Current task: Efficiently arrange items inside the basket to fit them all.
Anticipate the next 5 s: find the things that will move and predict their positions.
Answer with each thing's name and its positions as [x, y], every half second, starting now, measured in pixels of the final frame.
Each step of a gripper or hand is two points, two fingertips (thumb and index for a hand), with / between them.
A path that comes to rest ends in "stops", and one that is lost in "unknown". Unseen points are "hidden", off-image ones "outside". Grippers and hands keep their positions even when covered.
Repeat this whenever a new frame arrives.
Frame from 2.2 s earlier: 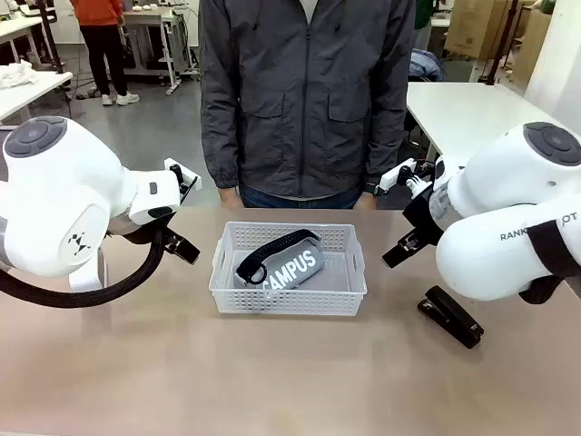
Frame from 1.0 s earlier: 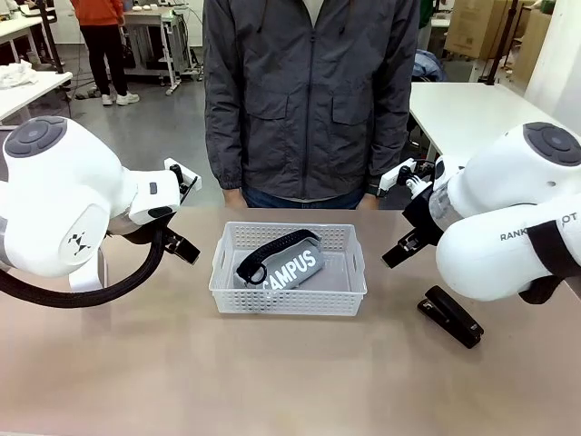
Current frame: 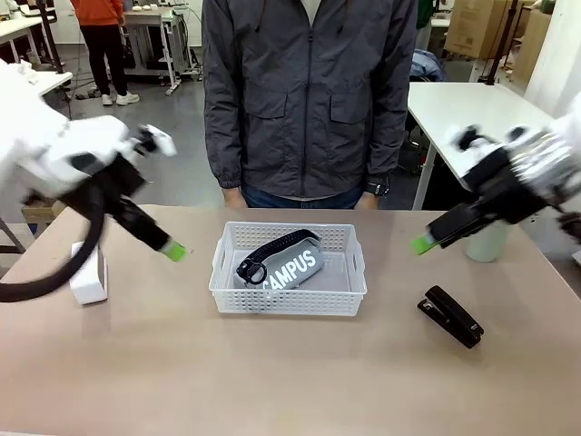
gray CAMPUS pencil case: [281, 263] [281, 263] [281, 263] [309, 259] [332, 259] stops
hand on the left: [245, 215]/[238, 227] [255, 207]/[247, 216] [267, 227]/[239, 249] [306, 235]/[287, 262] [332, 238]/[320, 265] [302, 229]/[286, 253] [238, 213]/[229, 225] [209, 220]/[201, 232] [215, 220]/[206, 232] [221, 219]/[212, 231] [227, 218]/[218, 230]
hand on the right: [355, 217]/[362, 229] [339, 205]/[343, 216] [307, 216]/[318, 237] [310, 214]/[326, 232] [319, 212]/[340, 228] [328, 215]/[347, 232] [338, 213]/[347, 225] [320, 212]/[328, 224] [325, 215]/[333, 226] [331, 216]/[339, 228] [338, 217]/[346, 229]
robot's left gripper: [178, 258]/[161, 238] [19, 207]/[39, 217] outside outside outside outside outside outside [47, 204]/[15, 218] [94, 249]/[48, 250] [93, 264]/[45, 263]
robot's right gripper: [439, 245]/[415, 248] outside outside outside outside stops

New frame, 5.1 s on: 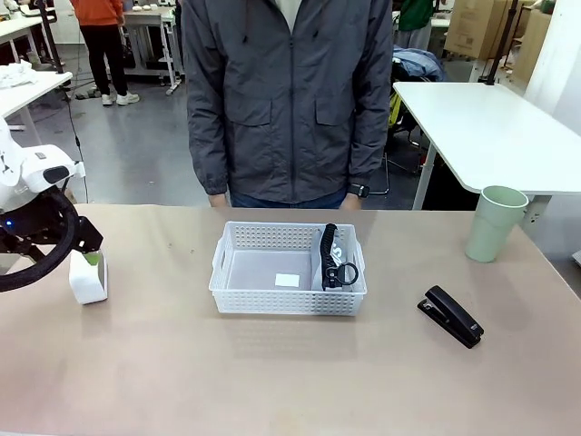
hand on the left: [228, 218]/[220, 230] [241, 216]/[233, 228] [248, 213]/[240, 225] [250, 211]/[242, 224] [250, 210]/[242, 223] [252, 210]/[244, 223] [255, 210]/[246, 223] [256, 211]/[248, 223] [256, 211]/[248, 223] stops
hand on the right: [340, 217]/[347, 229] [347, 218]/[354, 229] [349, 217]/[356, 229] [347, 216]/[354, 228] [345, 215]/[353, 227] [347, 216]/[354, 228] stops
robot's left gripper: [93, 263]/[45, 262] [92, 266]/[43, 264] [101, 272]/[51, 276] [110, 261]/[62, 273] [110, 265]/[61, 278] [115, 288]/[67, 301] [111, 285]/[67, 297] [105, 287]/[75, 296] [104, 286]/[77, 294] [98, 282]/[73, 283] [86, 289]/[76, 280]

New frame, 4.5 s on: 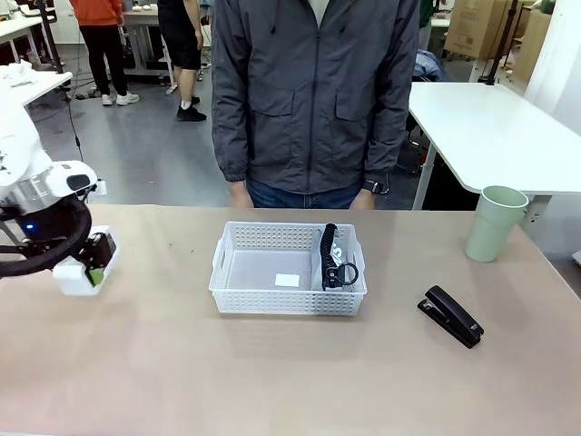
white digital clock: [87, 261] [91, 260] [123, 254] [156, 248] [205, 238] [257, 242] [270, 259] [270, 265] stops
robot's left gripper: [98, 282]/[73, 283] [86, 289]/[76, 280] [86, 290]/[77, 281] [110, 280]/[102, 270] [204, 269]/[195, 256] [253, 267]/[242, 255] [268, 284]/[256, 270] [265, 290]/[253, 276] [265, 290]/[251, 272] [268, 280]/[247, 255] [235, 245]/[219, 226]

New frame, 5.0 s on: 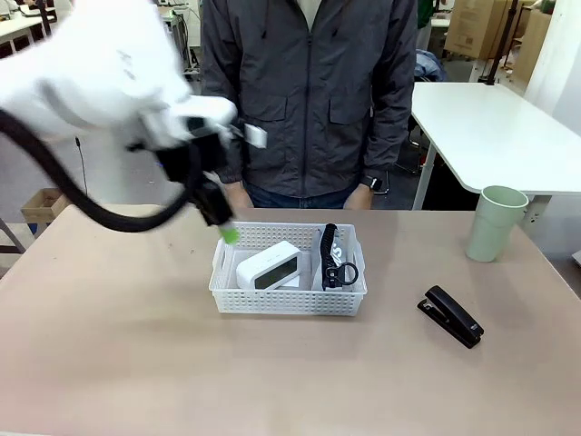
white digital clock: [270, 267] [270, 267] [268, 275] [266, 284] stops
hand on the left: [252, 210]/[244, 222] [262, 193]/[266, 200] [261, 217]/[249, 235] [259, 240]/[232, 271] [254, 205]/[237, 224] [235, 198]/[228, 209] [218, 217]/[210, 229] [215, 219]/[207, 231] [218, 218]/[210, 230] [223, 218]/[215, 229] [240, 216]/[232, 228]
hand on the right: [344, 210]/[350, 222] [306, 183]/[292, 197] [302, 211]/[298, 235] [298, 238]/[304, 273] [300, 206]/[306, 227] [319, 201]/[324, 211] [326, 215]/[334, 226] [323, 215]/[331, 227] [324, 217]/[332, 228] [328, 217]/[336, 229] [346, 217]/[353, 229]
robot's left gripper: [235, 245]/[219, 226] [49, 204]/[45, 218] outside/[5, 251] stops
robot's right gripper: outside outside outside outside outside outside outside outside [540, 232]/[509, 228] [445, 264]/[410, 275] [480, 281]/[436, 284]

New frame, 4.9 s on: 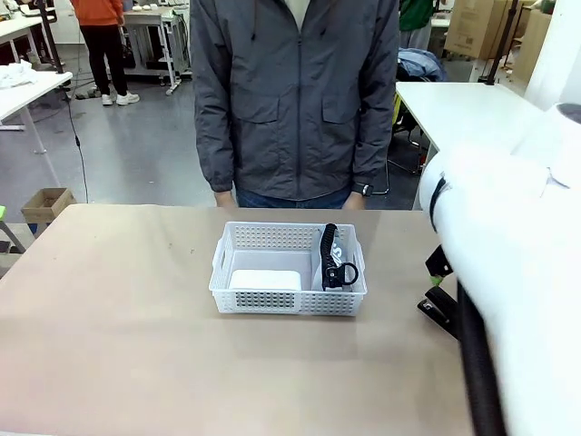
black stapler: [451, 317] [451, 317] [451, 317] [451, 317] [451, 317] [451, 317] hidden hidden hidden [442, 275] [432, 272]
hand on the left: [236, 216]/[228, 228] [256, 213]/[248, 226] [258, 209]/[251, 222] [256, 206]/[248, 219] [252, 210]/[244, 222] stops
hand on the right: [342, 217]/[350, 229] [359, 216]/[366, 227] [357, 214]/[364, 227] [353, 213]/[360, 226] [354, 215]/[361, 227] [352, 215]/[359, 227] stops
robot's right gripper: [478, 277]/[434, 281] [476, 278]/[432, 282] [469, 281]/[430, 293] [466, 293]/[430, 309] [463, 316]/[429, 332] [456, 327]/[442, 334] [452, 326]/[450, 327] [458, 320]/[444, 326] [457, 311]/[443, 315] [443, 281]/[430, 276] [442, 282]/[429, 277]

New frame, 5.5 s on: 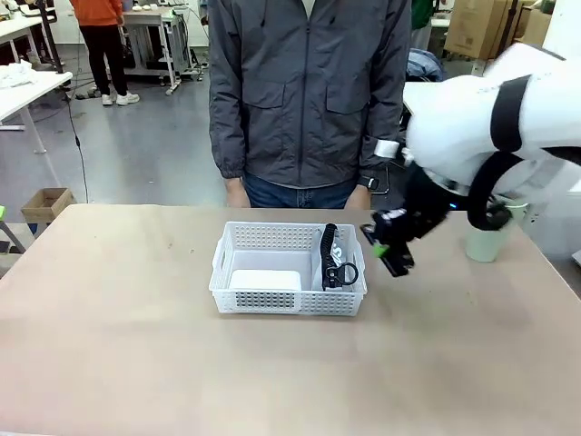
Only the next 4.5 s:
black stapler: [388, 250] [319, 225] [275, 234] [265, 249] [265, 256] [266, 263] stops
hand on the left: [250, 208]/[241, 221] [248, 207]/[240, 219] [247, 206]/[240, 219] [248, 207]/[241, 219] [248, 207]/[241, 220] [248, 208]/[241, 220] [247, 209]/[239, 222] [250, 207]/[242, 219] [249, 205]/[245, 223] [252, 219]/[242, 248]
hand on the right: [346, 213]/[353, 224] [344, 213]/[351, 224] [344, 213]/[351, 224] [344, 213]/[352, 224] [345, 213]/[352, 224] [345, 213]/[352, 224] [343, 211]/[350, 223] [328, 209]/[334, 220] [305, 208]/[303, 224] [295, 226]/[294, 253]
robot's right gripper: [397, 254]/[382, 255] [325, 215]/[311, 221] [275, 229]/[264, 237] [272, 256]/[260, 267] [276, 260]/[265, 272] [280, 253]/[263, 271] [284, 239]/[258, 264] [339, 225]/[304, 229] [448, 235]/[425, 200] [567, 252]/[578, 207]

